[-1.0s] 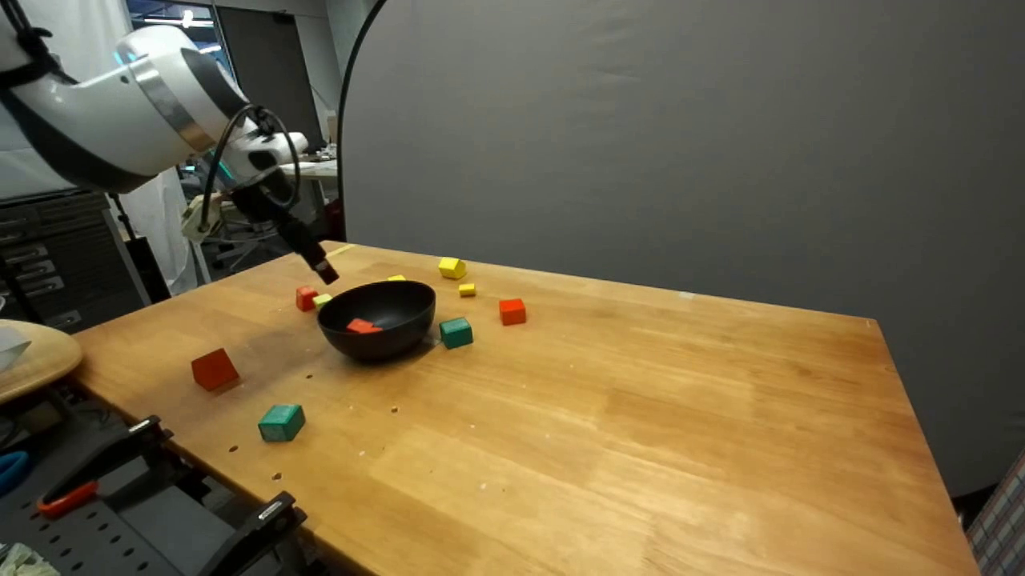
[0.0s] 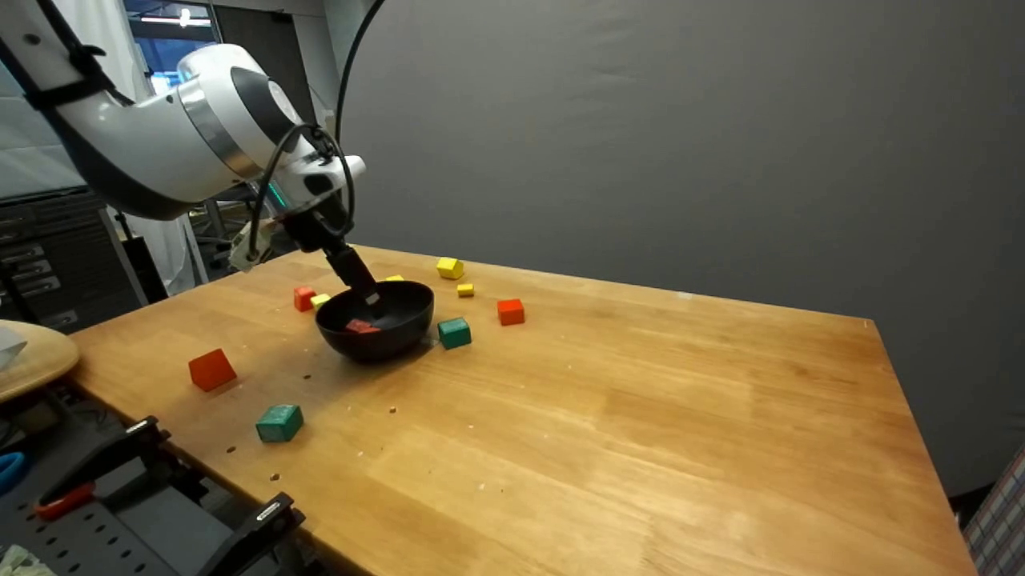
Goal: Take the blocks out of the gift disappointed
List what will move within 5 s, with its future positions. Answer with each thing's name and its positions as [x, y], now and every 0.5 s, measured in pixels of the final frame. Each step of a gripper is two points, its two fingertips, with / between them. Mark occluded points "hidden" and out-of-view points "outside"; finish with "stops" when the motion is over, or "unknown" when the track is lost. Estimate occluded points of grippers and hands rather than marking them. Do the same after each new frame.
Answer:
red hexagonal block: [359, 331] [359, 331] hidden [364, 333] hidden [377, 319] [436, 287] [463, 317] [450, 415] [463, 451] [463, 451]
gripper: [383, 314]/[367, 300] [377, 331]/[358, 317] [377, 338]/[367, 327] [378, 340]/[362, 324] [375, 342]/[361, 327] [386, 327]/[380, 319] [437, 294]/[432, 282] [463, 325]/[458, 308] [445, 384]/[438, 355] [455, 387]/[441, 348] [426, 374]/[389, 343]

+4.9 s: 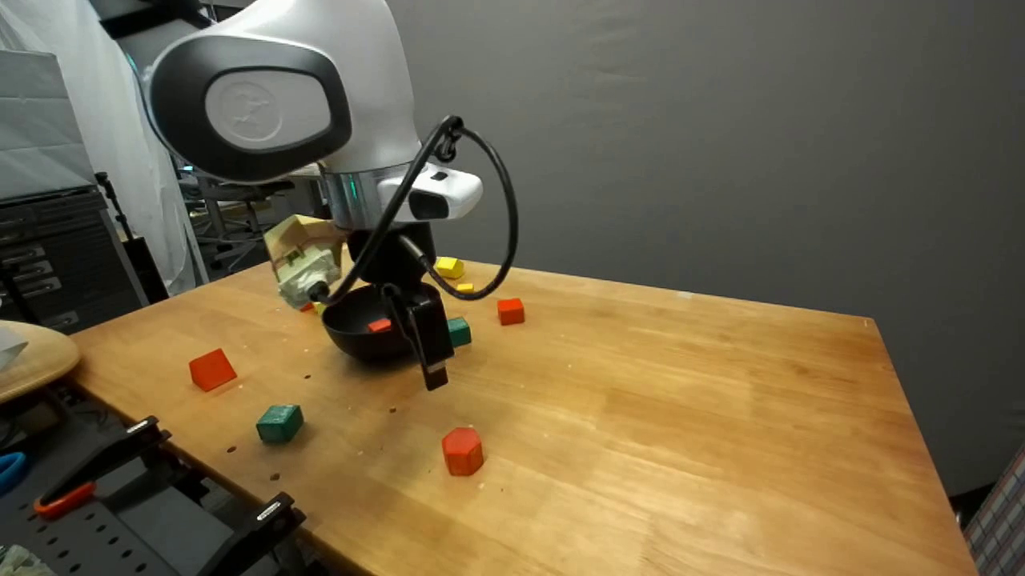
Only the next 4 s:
red rectangular block: [381, 330] [381, 330] [381, 330] [381, 330] [381, 330] [383, 329] [390, 328] [407, 312] [421, 298]
gripper: [437, 385]/[407, 348] [383, 305]/[333, 292] [402, 261]/[342, 261] [388, 254]/[336, 259] [397, 313]/[346, 311] [416, 330]/[373, 326] [408, 334]/[391, 332] [403, 300]/[384, 298] [449, 324]/[426, 321]

